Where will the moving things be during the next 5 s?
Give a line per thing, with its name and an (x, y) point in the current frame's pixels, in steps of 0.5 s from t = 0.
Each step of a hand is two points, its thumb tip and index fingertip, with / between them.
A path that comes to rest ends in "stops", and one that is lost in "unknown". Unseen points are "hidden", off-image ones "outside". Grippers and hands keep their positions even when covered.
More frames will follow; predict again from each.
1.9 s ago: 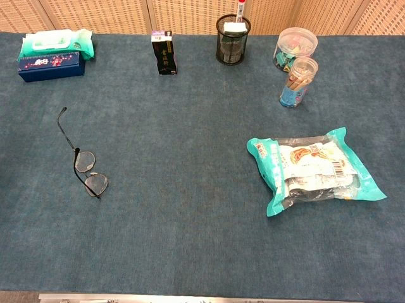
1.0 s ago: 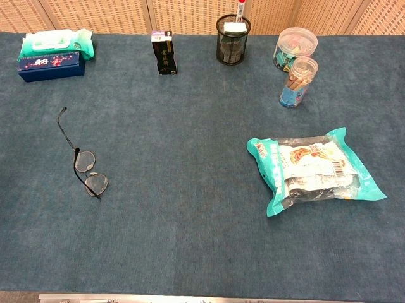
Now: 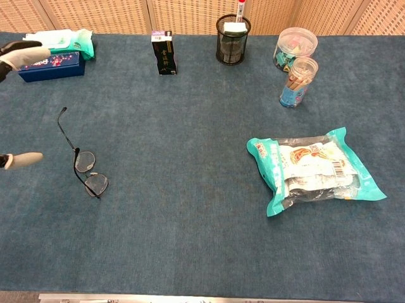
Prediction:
five-fingered robot hand: (42, 156)/(49, 52) (69, 152)/(79, 52) (87, 156)/(103, 67) (90, 156)/(106, 74) (87, 151)/(101, 73) (90, 150)/(103, 73) (93, 148)/(106, 76) (95, 148)/(109, 79) (98, 149)/(112, 81) (95, 147)/(107, 76) (80, 140)/(86, 62)

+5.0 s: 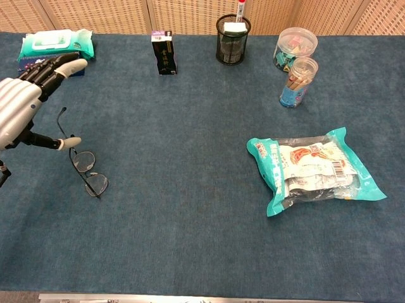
five-fingered robot hand: (80, 140)/(86, 62) (71, 134)/(74, 78) (75, 141)/(78, 81) (78, 146)/(86, 87) (81, 150)/(92, 93) (83, 153)/(94, 98) (81, 151)/(91, 93) (42, 118)/(30, 33) (41, 99)/(29, 11) (58, 100)/(55, 19) (70, 106)/(73, 32)

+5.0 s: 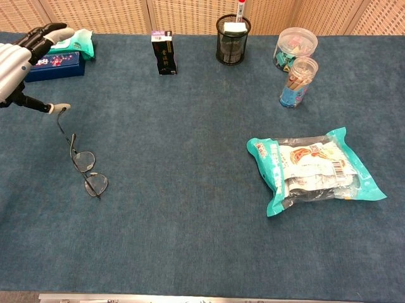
black-framed eyeglasses: (85, 163) (84, 165) (84, 169) (85, 171) (87, 171) (89, 172) (89, 172) (88, 172) (89, 172) (90, 174) (90, 177)
five-fingered robot hand: (70, 106)/(73, 32) (70, 119)/(76, 45) (70, 131)/(78, 59) (75, 142)/(87, 72) (83, 150)/(95, 81) (90, 157)/(103, 90) (94, 163)/(109, 99) (95, 167)/(112, 105) (82, 157)/(97, 93) (82, 160)/(98, 99) (84, 165)/(101, 104)

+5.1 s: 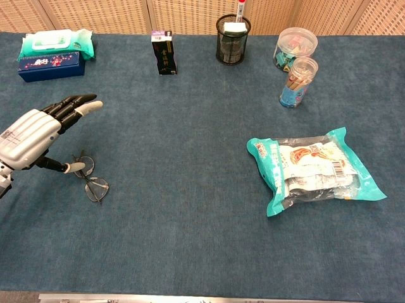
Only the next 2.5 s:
five-fingered robot hand: (84, 165)/(102, 104) (86, 167)/(104, 107) (87, 169)/(105, 110) (67, 156)/(78, 88) (35, 140)/(33, 60) outside

